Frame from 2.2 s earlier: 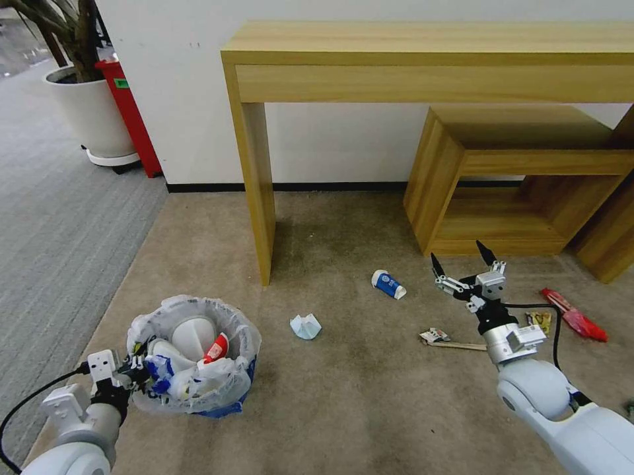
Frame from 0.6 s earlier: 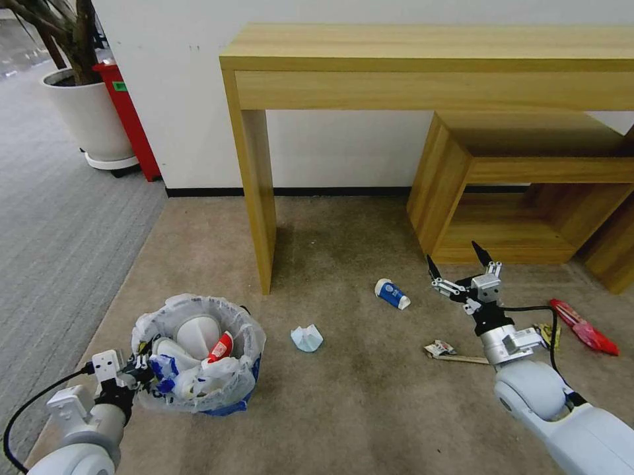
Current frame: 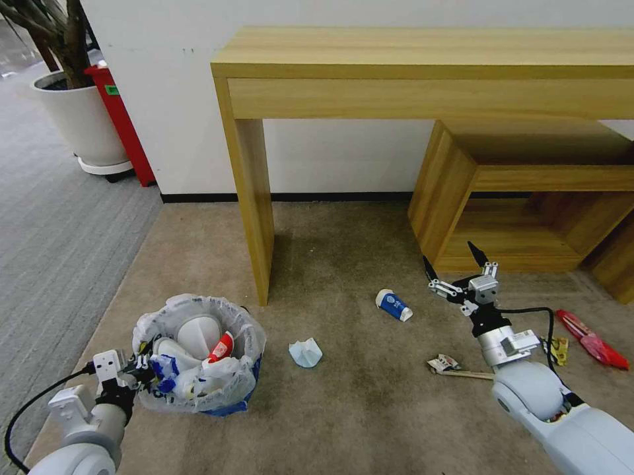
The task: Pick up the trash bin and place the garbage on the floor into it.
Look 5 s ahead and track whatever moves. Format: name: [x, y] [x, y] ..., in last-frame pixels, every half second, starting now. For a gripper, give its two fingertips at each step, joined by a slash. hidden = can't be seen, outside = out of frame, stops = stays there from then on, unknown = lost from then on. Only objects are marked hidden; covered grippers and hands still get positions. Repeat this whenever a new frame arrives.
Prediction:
blue trash bin with plastic liner: [200, 355] [202, 353] [207, 352] [208, 351] [209, 348] [210, 345] [212, 344] [215, 344] [213, 343] stops
light blue face mask: [306, 353] [306, 355] [306, 355] [306, 355] [306, 355] [306, 355] [306, 355] [306, 356] [309, 357] [311, 344] [323, 278]
robot's left gripper: [151, 345]/[152, 345] [153, 344]/[154, 343] [160, 341]/[161, 341] [161, 341]/[162, 340] [160, 337]/[162, 337] [161, 334]/[162, 334] [164, 334]/[166, 334] stops
robot's right gripper: [467, 244]/[423, 259] [413, 293]/[388, 327] [401, 335]/[384, 369] [364, 348]/[351, 380] [346, 355]/[336, 386] [318, 356]/[308, 387] [312, 352]/[302, 380] [308, 354]/[299, 377] [301, 365]/[299, 371] [299, 353]/[299, 353] [310, 284]/[310, 284]

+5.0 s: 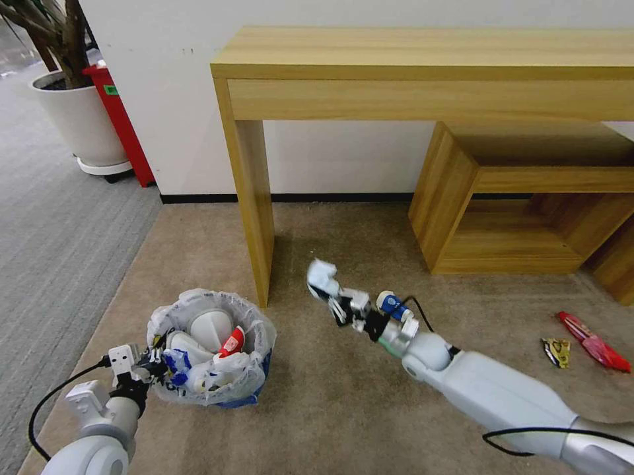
blue trash bin with plastic liner: [212, 348] [211, 343] [210, 338] [210, 337] [211, 337] [212, 337] [214, 335] [215, 335] [215, 337] [214, 339] [211, 343]
light blue face mask: [323, 278] [264, 295] [214, 311] [207, 317] [222, 315] [238, 314] [242, 317] [234, 326] [229, 332] [227, 334] [224, 337]
robot's left gripper: [164, 338]/[166, 338] [164, 331]/[165, 330] [162, 328]/[163, 327] [163, 328]/[164, 327] [163, 329]/[164, 328] [164, 327]/[165, 327] [167, 326]/[168, 325] [166, 324]/[167, 324] [167, 328]/[168, 327] stops
robot's right gripper: [310, 284]/[310, 284] [218, 285]/[218, 286] [199, 332]/[199, 332] [188, 327]/[186, 333] [202, 311]/[190, 345] [226, 309]/[212, 353] [233, 312]/[224, 353] [247, 313]/[240, 352] [237, 263]/[219, 298] [314, 188]/[277, 208] [440, 210]/[399, 218]

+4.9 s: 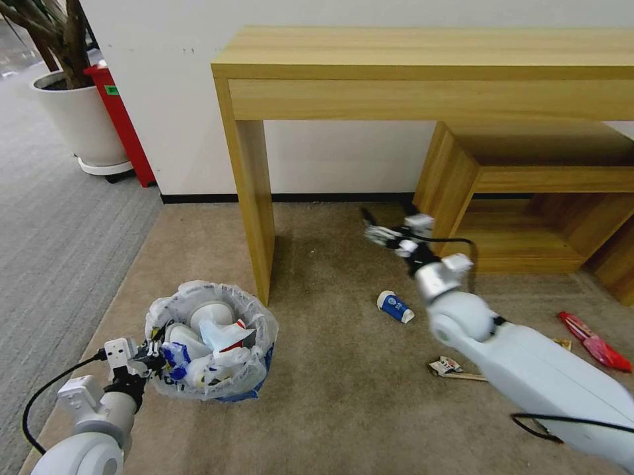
blue trash bin with plastic liner: [212, 341] [209, 348] [208, 349] [208, 351] [206, 351] [205, 351] [204, 351] [204, 352] [206, 354] stops
light blue face mask: [225, 335] [223, 341] [222, 343] [221, 345] [220, 345] [219, 345] [218, 344] [219, 345] [221, 347] stops
blue and white paper cup: [395, 307] [395, 307] [391, 306] [380, 304] [373, 302] [373, 303] [373, 306] [377, 325] [376, 325] [373, 324] [361, 322]
wooden chopsticks with torn wrapper: [473, 373] [473, 373] [467, 370] [455, 364] [448, 360] [448, 361] [449, 366] [459, 392] [458, 391] [454, 389] [441, 382]
robot's left gripper: [163, 330]/[164, 330] [162, 334]/[163, 334] [158, 339]/[159, 338] [158, 341]/[159, 341] [156, 341]/[158, 341] [155, 342]/[157, 342] [154, 341]/[155, 341] [155, 341]/[156, 341] [157, 343]/[158, 343] stops
robot's right gripper: [418, 202]/[378, 212] [482, 227]/[436, 232] [489, 235]/[443, 238] [485, 236]/[439, 239] [478, 236]/[433, 239] [474, 236]/[430, 238] [472, 236]/[429, 239] [472, 236]/[428, 239] [469, 236]/[425, 240] stops

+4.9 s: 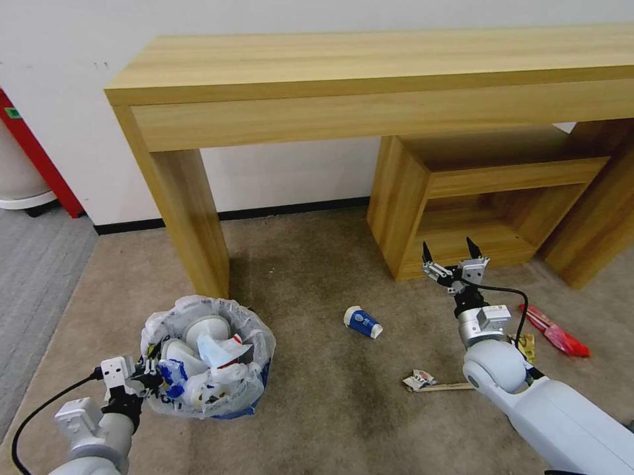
blue trash bin with plastic liner: [208, 357] [208, 357] [208, 356] [208, 357] [208, 356] [207, 356] [206, 358] [208, 361] [211, 367] [217, 369] [224, 370]
light blue face mask: [223, 350] [223, 350] [223, 350] [223, 350] [223, 350] [221, 350] [220, 351] [221, 354] [225, 359] [231, 362] [238, 363]
blue and white paper cup: [363, 323] [355, 321] [347, 320] [340, 319] [333, 318] [329, 318] [329, 322] [330, 331] [330, 336] stops
wooden chopsticks with torn wrapper: [443, 383] [436, 379] [428, 375] [422, 372] [415, 369] [411, 368] [413, 374] [416, 385] [418, 392] stops
robot's left gripper: [159, 346]/[160, 346] [159, 347]/[160, 347] [159, 346]/[161, 346] [159, 345]/[160, 345] [159, 346]/[160, 346] [157, 346]/[158, 346] [156, 348]/[158, 348] [157, 348]/[158, 348] [160, 353]/[162, 353] [172, 361]/[173, 361] [176, 353]/[177, 353]
robot's right gripper: [468, 240]/[424, 244] [466, 241]/[423, 246] [466, 243]/[423, 248] [466, 242]/[423, 247] [467, 243]/[423, 248] [468, 244]/[425, 248] [466, 246]/[423, 251] [464, 245]/[421, 251] [456, 250]/[414, 260] [450, 257]/[410, 270] [438, 300]/[406, 319]

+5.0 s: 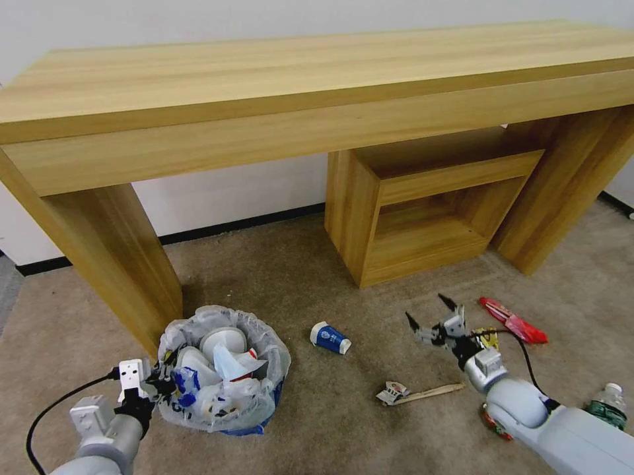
blue trash bin with plastic liner: [224, 370] [223, 370] [223, 368] [222, 366] [222, 365] [223, 366] [220, 365] [220, 360] [218, 354] stops
light blue face mask: [238, 363] [237, 362] [237, 360] [236, 359] [236, 357] [237, 359] [234, 359] [234, 353] [233, 347] stops
blue and white paper cup: [330, 337] [330, 337] [330, 337] [330, 337] [332, 337] [338, 328] [314, 283] [236, 267] [229, 312] [231, 328] [228, 333]
robot's left gripper: [176, 353]/[177, 353] [175, 353]/[176, 353] [174, 353]/[176, 353] [173, 351]/[174, 350] [173, 351]/[174, 351] [175, 352]/[176, 352] [172, 352]/[174, 352] [173, 345]/[174, 345] [172, 340]/[173, 340] stops
robot's right gripper: [438, 300]/[406, 319] [390, 324]/[370, 351] [376, 330]/[359, 356] [357, 331]/[342, 357] [335, 330]/[326, 345] [347, 337]/[346, 339] [320, 269]/[318, 270] [239, 286]/[238, 289] [239, 317]/[238, 321] [243, 334]/[242, 336] [241, 332]/[240, 335]

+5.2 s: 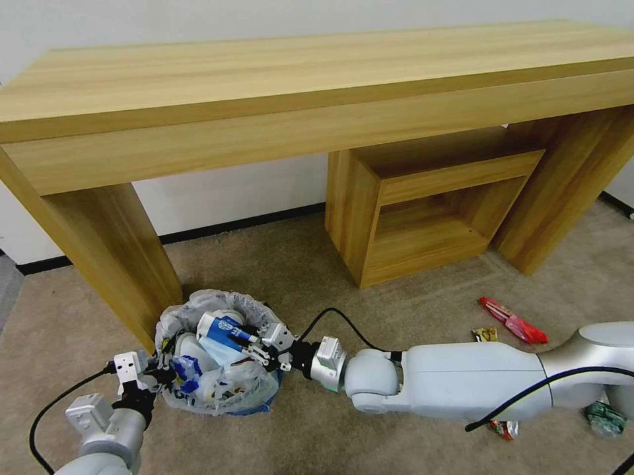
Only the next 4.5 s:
blue trash bin with plastic liner: [220, 353] [221, 355] [220, 356] [219, 360] [217, 364] [215, 365] [215, 366] [216, 367] stops
light blue face mask: [228, 348] [232, 350] [234, 352] [231, 355] [229, 359] [228, 361] [228, 362] [229, 364] [231, 363] [234, 361]
blue and white paper cup: [226, 333] [238, 338] [243, 341] [241, 342] [239, 346] [236, 347] [236, 348] [238, 349] [241, 348] [243, 346]
robot's left gripper: [173, 340]/[175, 340] [172, 342]/[174, 342] [170, 344]/[172, 344] [170, 347]/[171, 347] [170, 351]/[171, 351] [166, 354]/[168, 354] [167, 357]/[168, 356] [168, 358]/[169, 358] [170, 358]/[172, 358] [172, 355]/[173, 355]
robot's right gripper: [236, 330]/[231, 338] [239, 309]/[219, 341] [282, 225]/[246, 249] [407, 235]/[368, 242] [424, 263]/[384, 266] [443, 348]/[401, 344] [458, 400]/[418, 391] [436, 400]/[400, 393] [428, 397]/[398, 392] [415, 395]/[394, 394]

